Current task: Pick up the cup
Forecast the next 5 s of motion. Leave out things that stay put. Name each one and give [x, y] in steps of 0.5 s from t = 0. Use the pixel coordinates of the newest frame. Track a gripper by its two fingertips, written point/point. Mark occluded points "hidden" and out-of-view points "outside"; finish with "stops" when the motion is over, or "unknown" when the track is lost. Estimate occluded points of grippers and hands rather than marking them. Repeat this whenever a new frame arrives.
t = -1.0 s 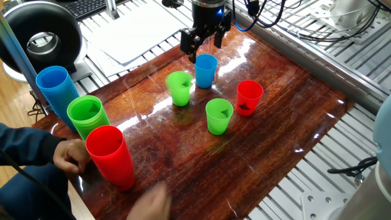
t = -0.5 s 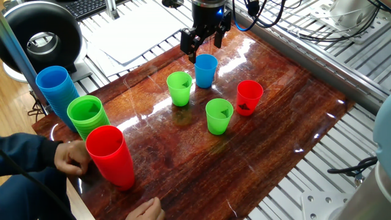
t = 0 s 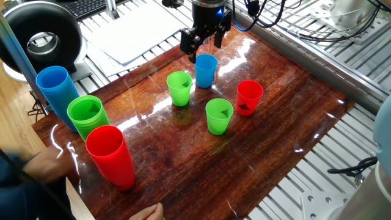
gripper: [193, 61]/[216, 47] [209, 63]/[210, 63] [216, 70]/[217, 70] [216, 71]/[217, 71] [218, 71]/[218, 71] [225, 58]/[225, 58] [224, 48]/[224, 48] [222, 46]/[222, 46] [223, 44]/[224, 44] [221, 58]/[227, 53] [218, 80]/[222, 75]

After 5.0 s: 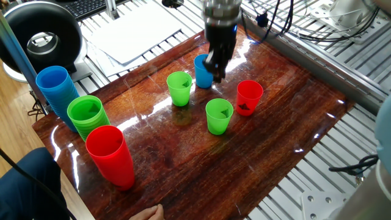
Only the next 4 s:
green plastic cup: [219, 116] [219, 116] [219, 116] [214, 116] [214, 97] [214, 71] [216, 61] stops
gripper: [217, 82]/[222, 77] [216, 96]/[220, 91] [217, 102]/[221, 96] [219, 101]/[219, 101] [220, 86]/[220, 86] [221, 52]/[222, 52] [222, 44]/[223, 44] stops

